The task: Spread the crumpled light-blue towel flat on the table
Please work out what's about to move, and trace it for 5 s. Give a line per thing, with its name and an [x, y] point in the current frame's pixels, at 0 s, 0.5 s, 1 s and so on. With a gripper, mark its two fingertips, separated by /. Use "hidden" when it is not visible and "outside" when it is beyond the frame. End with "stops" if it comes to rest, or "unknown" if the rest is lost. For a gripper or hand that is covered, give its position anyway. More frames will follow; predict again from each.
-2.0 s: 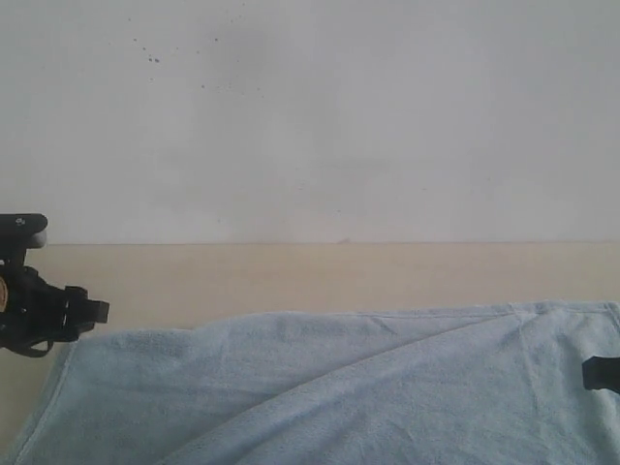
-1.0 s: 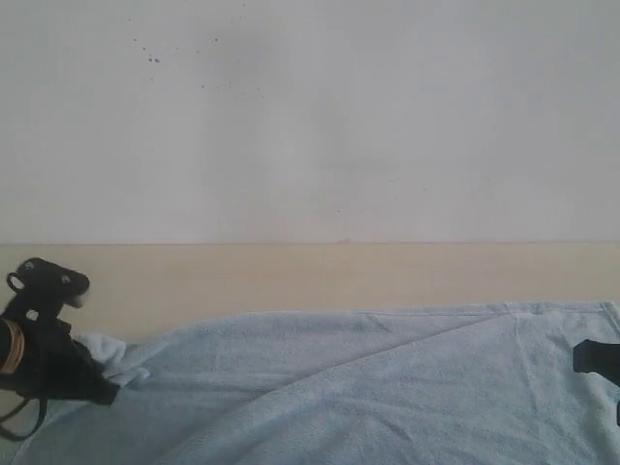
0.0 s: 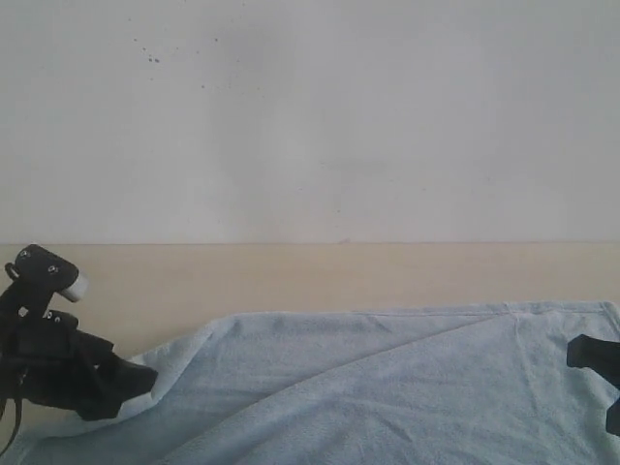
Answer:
light-blue towel: [357, 392] [357, 392] [357, 392] [354, 392] [337, 386] [328, 384] [332, 387] stops
robot's left gripper: [110, 352]/[152, 380] [49, 344]/[107, 342] [58, 327]/[75, 384] [94, 365]/[104, 414] [106, 310]/[108, 313] [83, 282]/[89, 293] [25, 207]/[41, 216] [112, 404]/[115, 406] outside outside outside
robot's right gripper: [612, 422]/[613, 423] [611, 425]/[612, 425] [601, 425]/[602, 425] [600, 427]/[600, 427] [597, 423]/[598, 424] [597, 423]/[597, 423] [608, 362]/[608, 363] outside outside outside outside

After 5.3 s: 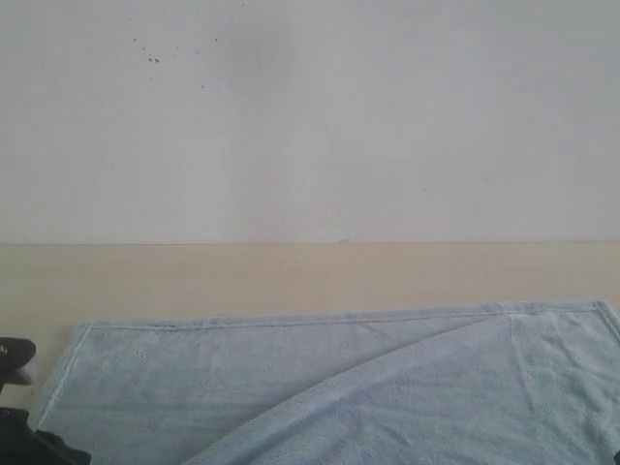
robot's left gripper: outside [54, 418]/[58, 418] [74, 407]/[78, 407] [77, 407]/[81, 407] [78, 408]/[82, 409] [78, 412]/[81, 412] [78, 412]/[82, 412] [77, 405]/[81, 405] outside outside outside

